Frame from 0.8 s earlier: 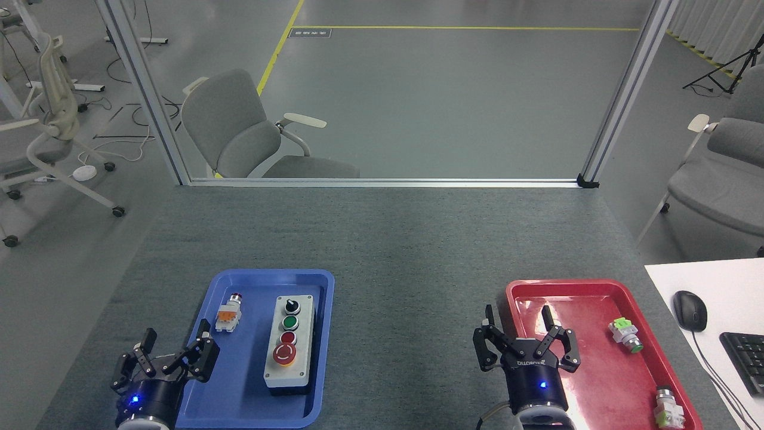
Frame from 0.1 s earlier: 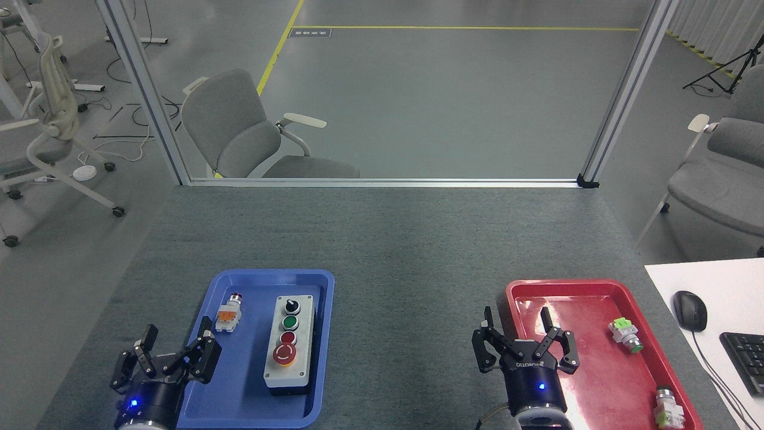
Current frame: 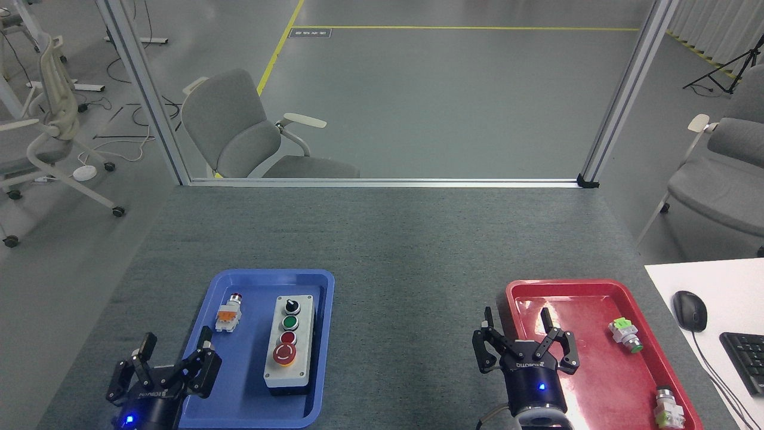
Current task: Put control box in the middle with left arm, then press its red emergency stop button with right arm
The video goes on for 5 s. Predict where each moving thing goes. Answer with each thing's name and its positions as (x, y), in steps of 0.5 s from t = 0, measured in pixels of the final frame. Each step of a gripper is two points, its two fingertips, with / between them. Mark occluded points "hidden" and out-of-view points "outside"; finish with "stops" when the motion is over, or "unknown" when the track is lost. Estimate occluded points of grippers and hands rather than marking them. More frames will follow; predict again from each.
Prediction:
grey control box with buttons: (289, 343) (289, 343) (289, 343) (290, 341) (290, 340) (290, 340) (292, 331) (295, 307) (358, 301) (432, 326) (449, 344)
robot's left gripper: (151, 336)/(202, 329) (207, 381)/(260, 385) (256, 384)/(307, 391) (261, 372)/(310, 378) (263, 363)/(310, 368) (268, 356)/(313, 359) (281, 349)/(298, 351) (288, 326)/(288, 326) (357, 314)/(357, 314) (435, 352)/(435, 352) (439, 351)/(439, 351)

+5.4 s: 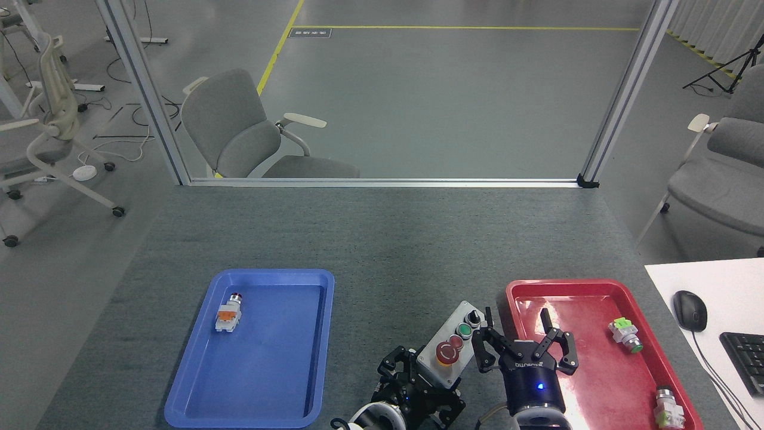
robot's left gripper: (442, 358)/(443, 359) (425, 350)/(452, 372) (419, 345)/(454, 373) (418, 346)/(457, 377) (370, 360)/(406, 389) (248, 313)/(288, 329) (153, 295)/(199, 291) (138, 310)/(184, 295) (157, 306)/(203, 292) (160, 301)/(206, 289) (169, 323)/(215, 311)
robot's right gripper: (539, 311)/(489, 311) (538, 307)/(487, 307) (537, 309)/(487, 308) (527, 308)/(490, 308) (486, 306)/(486, 306) (445, 324)/(445, 324) (431, 337)/(431, 337) (435, 346)/(435, 346) (436, 348)/(436, 348) (503, 324)/(454, 331) (556, 318)/(503, 320)

